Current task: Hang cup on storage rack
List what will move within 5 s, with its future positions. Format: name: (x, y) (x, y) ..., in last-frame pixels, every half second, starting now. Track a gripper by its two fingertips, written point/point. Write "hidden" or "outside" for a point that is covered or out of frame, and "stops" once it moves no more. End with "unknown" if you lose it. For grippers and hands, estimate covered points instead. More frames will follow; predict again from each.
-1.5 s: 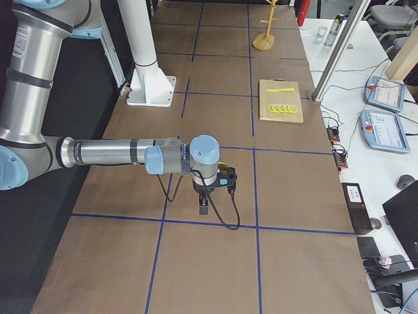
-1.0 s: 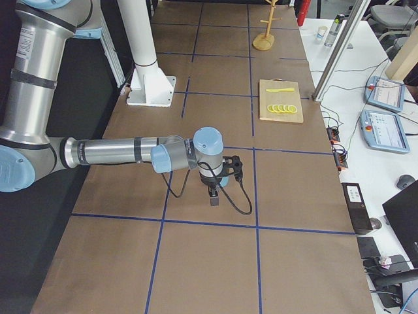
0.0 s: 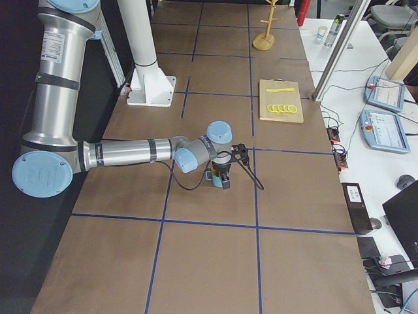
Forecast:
blue cup with yellow interior: (220, 176) (220, 176) (220, 176) (219, 176) (222, 170) (227, 162) (228, 135) (229, 109) (229, 83) (228, 83) (226, 85)
robot's right gripper: (221, 169)/(225, 187) (224, 173)/(229, 190) (219, 176)/(224, 191) (221, 181)/(222, 185) (223, 177)/(223, 178) (229, 157)/(229, 158) (229, 123)/(229, 124) (226, 97)/(225, 97) (225, 85)/(224, 86) (222, 89)/(221, 90) (226, 84)/(220, 90)

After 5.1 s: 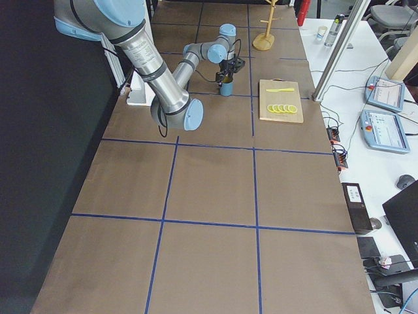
robot's left gripper: outside outside outside outside outside (243, 5)/(236, 9) (242, 26)/(234, 30) (239, 49)/(230, 53) (230, 66)/(220, 70) (221, 78)/(211, 83) (224, 79)/(213, 84)
robot's right gripper: (229, 79)/(221, 87) (234, 79)/(228, 89) (245, 108)/(244, 121) (237, 151)/(241, 168) (222, 173)/(226, 193) (221, 173)/(225, 194) (222, 173)/(226, 194) (223, 173)/(227, 193) stops

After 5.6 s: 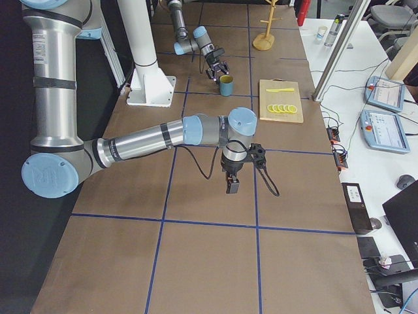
blue cup with yellow interior: (226, 86) (227, 86) (228, 86) (237, 75) (249, 60) (260, 45) (269, 30) (271, 23) (272, 16) (273, 10) (272, 9)
robot's left gripper: (227, 79)/(217, 84) (228, 81)/(220, 85) (224, 85)/(220, 87) (223, 83)/(222, 84) (233, 70)/(233, 69) (253, 44)/(255, 42) (263, 27)/(265, 24) (271, 14)/(273, 11) (271, 7)/(274, 4) stops

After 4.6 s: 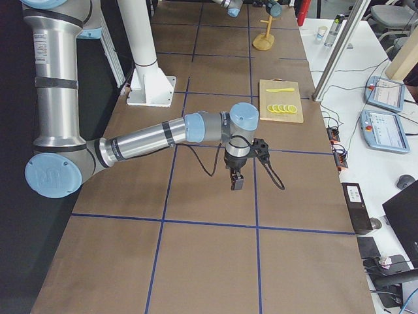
robot's left gripper: (269, 7)/(271, 4) (268, 6)/(270, 4) (266, 8)/(268, 5) (263, 11)/(269, 3) (260, 12)/outside (254, 8)/outside (243, 7)/outside outside outside outside outside

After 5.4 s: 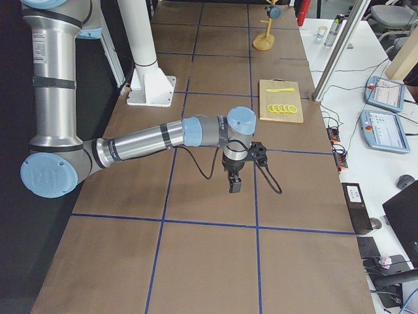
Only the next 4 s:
robot's left gripper: outside outside outside outside/(234, 1) outside/(234, 2) outside/(231, 2) stops
robot's right gripper: (227, 172)/(232, 192) (226, 173)/(231, 193) (225, 174)/(230, 194) (225, 174)/(230, 194) (224, 175)/(228, 195) (218, 181)/(221, 202) (203, 200)/(202, 223) (203, 204)/(201, 227) (204, 204)/(202, 227)

